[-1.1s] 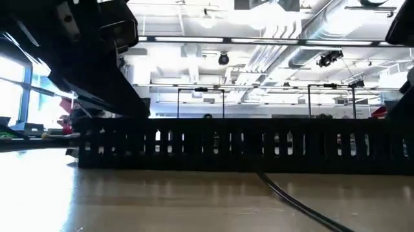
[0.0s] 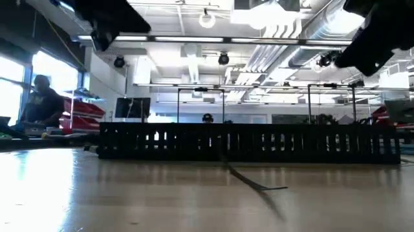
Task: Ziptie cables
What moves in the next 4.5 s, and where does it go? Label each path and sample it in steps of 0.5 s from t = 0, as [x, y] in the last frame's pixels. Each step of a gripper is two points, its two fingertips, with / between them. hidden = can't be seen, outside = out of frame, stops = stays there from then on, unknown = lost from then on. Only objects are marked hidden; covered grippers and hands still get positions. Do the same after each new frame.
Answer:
left gripper: [151, 28]/[148, 32] [130, 40]/[128, 44] [122, 57]/[120, 61] [103, 45]/[102, 50] [102, 48]/[100, 53] stops
right gripper: [334, 62]/[338, 67] [349, 43]/[351, 48] [334, 53]/[336, 58] [335, 50]/[337, 55] stops

